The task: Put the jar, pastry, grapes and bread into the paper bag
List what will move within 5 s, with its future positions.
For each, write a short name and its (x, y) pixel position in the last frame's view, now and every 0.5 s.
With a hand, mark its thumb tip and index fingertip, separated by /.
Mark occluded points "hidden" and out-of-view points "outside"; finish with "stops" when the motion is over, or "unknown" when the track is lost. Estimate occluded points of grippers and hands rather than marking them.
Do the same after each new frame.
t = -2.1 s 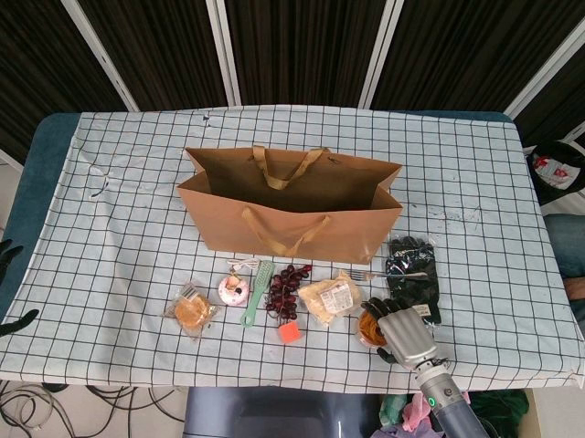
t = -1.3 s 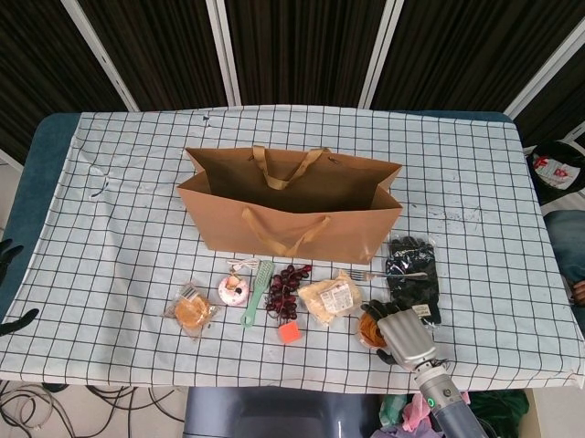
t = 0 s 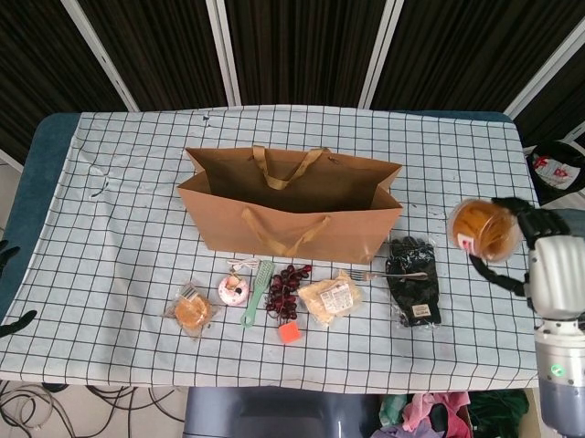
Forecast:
clear jar of orange snacks: (484, 230) (437, 144) (340, 170) (335, 207) (315, 222) stops
left robot hand: (35, 313)/(18, 248) (33, 312)/(16, 248) (29, 312)/(11, 248) (27, 312)/(9, 247) (27, 313)/(7, 248) (26, 313)/(5, 249) (23, 312)/(2, 247) (24, 313)/(3, 248) stops
right robot hand: (471, 255)/(494, 201) (425, 175)/(444, 109) (338, 198)/(335, 138) (345, 216)/(336, 137) (399, 194)/(416, 112) (488, 300)/(491, 234) (394, 340)/(374, 286) (343, 332)/(314, 286) (333, 319)/(303, 279) (335, 314)/(309, 278) (337, 308)/(317, 276)

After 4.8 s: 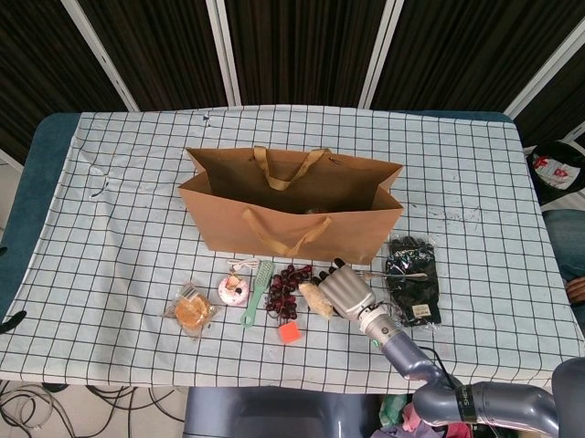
pale bread in labelled wrapper: (327, 296) (336, 288) (406, 264) (435, 185) (361, 175) (294, 206) (289, 221) (287, 227) stops
right robot hand: (334, 311)/(313, 279) (342, 304)/(323, 272) (415, 290)/(400, 243) (439, 212)/(434, 159) (371, 193)/(359, 144) (332, 192)/(318, 132) (417, 179)/(429, 104) (476, 238)/(478, 167) (410, 305)/(391, 255) (340, 328)/(306, 291) (294, 314)/(267, 282)

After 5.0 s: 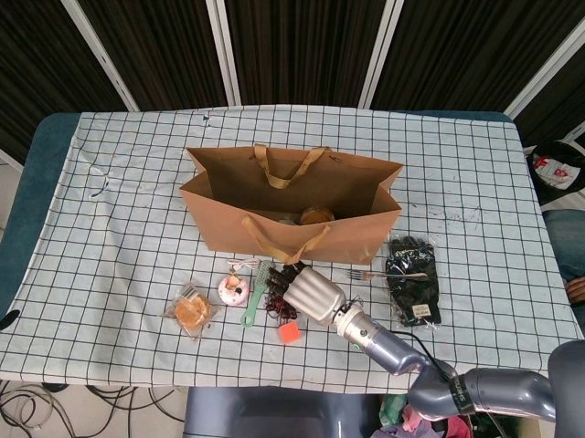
bunch of dark red grapes: (286, 292) (286, 292) (287, 292) (294, 295) (298, 301) (298, 303) (323, 291) (409, 258) (437, 187) (358, 166) (323, 202)
right robot hand: (294, 314)/(267, 282) (286, 315)/(261, 287) (282, 315)/(262, 289) (291, 310)/(275, 285) (297, 308)/(283, 288) (298, 307)/(284, 288) (329, 294)/(315, 271) (420, 258)/(411, 235) (449, 187)/(444, 161) (370, 161)/(364, 135) (336, 190)/(313, 141)

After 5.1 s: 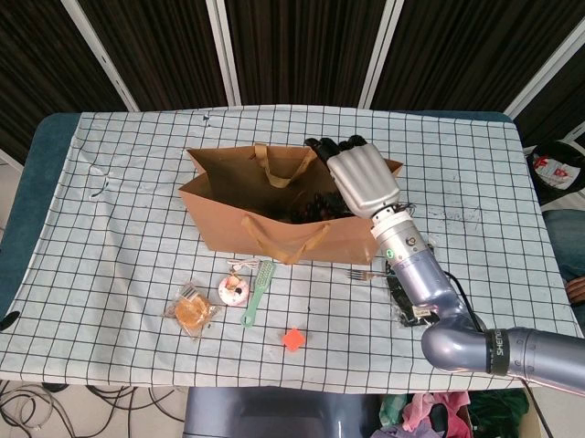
bunch of dark red grapes: (320, 210) (331, 214) stops
golden bun in clear wrapper: (192, 310) (192, 310) (192, 310) (192, 310) (192, 311) (194, 313) (194, 312) (197, 311) (196, 308) (219, 290) (256, 232)
pink frosted cupcake: (233, 289) (233, 289) (233, 289) (233, 289) (233, 289) (233, 289) (227, 288) (227, 288) (222, 276) stops
left robot hand: (18, 313)/(0, 251) (18, 312)/(0, 251) (34, 312)/(22, 251) (78, 308)/(79, 249) (149, 317)/(173, 264) (183, 335)/(214, 287) (184, 330)/(213, 289) (185, 325)/(211, 292) (181, 323)/(207, 290) (201, 309)/(232, 274) (236, 256)/(269, 211)
right robot hand: (333, 196)/(306, 141) (356, 181)/(343, 108) (491, 193)/(520, 118) (526, 288)/(544, 226) (490, 322)/(501, 267) (492, 323)/(505, 267) (490, 324)/(503, 268) (490, 324)/(503, 268) (491, 322)/(506, 267) stops

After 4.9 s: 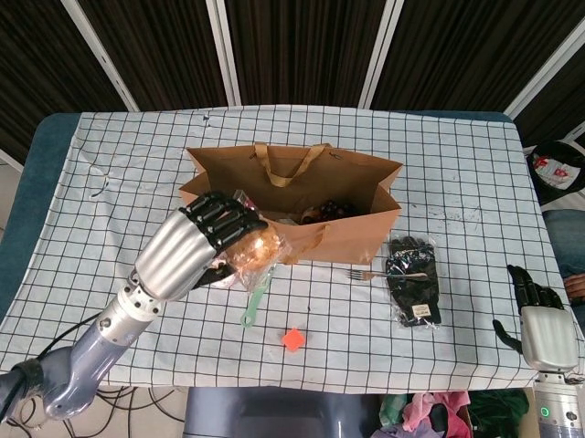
golden bun in clear wrapper: (252, 245) (272, 180) (283, 220) stops
pink frosted cupcake: (221, 273) (221, 273) (221, 273) (221, 273) (221, 273) (221, 273) (221, 273) (221, 273) (222, 274) (224, 274) (233, 282)
left robot hand: (232, 269)/(266, 225) (253, 205)/(283, 153) (257, 206)/(282, 134) (157, 229)/(167, 160) (110, 308)/(119, 247) (161, 303)/(175, 252) (191, 295)/(207, 250) (208, 293)/(224, 254) (216, 292)/(233, 259) (219, 291)/(235, 259) (225, 300)/(245, 267)
right robot hand: (495, 321)/(509, 266) (494, 322)/(507, 267) (496, 320)/(512, 266) (499, 320)/(515, 266) (495, 320)/(507, 266) (500, 321)/(515, 266) (506, 319)/(524, 265) stops

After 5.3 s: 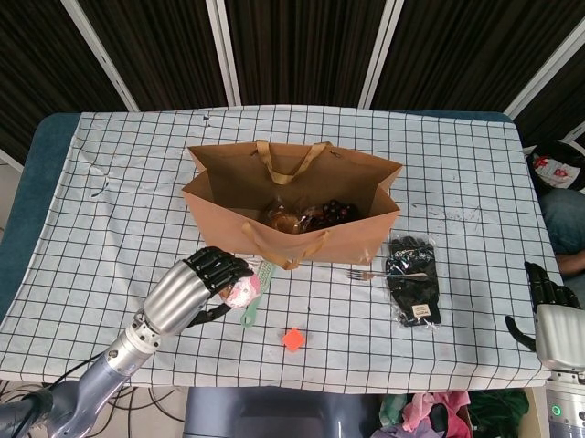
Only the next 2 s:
pink frosted cupcake: (239, 288) (270, 213) (281, 193) (273, 199) (271, 202)
left robot hand: (229, 307)/(252, 273) (261, 236)/(282, 193) (274, 214)/(297, 163) (220, 227)/(236, 166) (146, 246)/(151, 184)

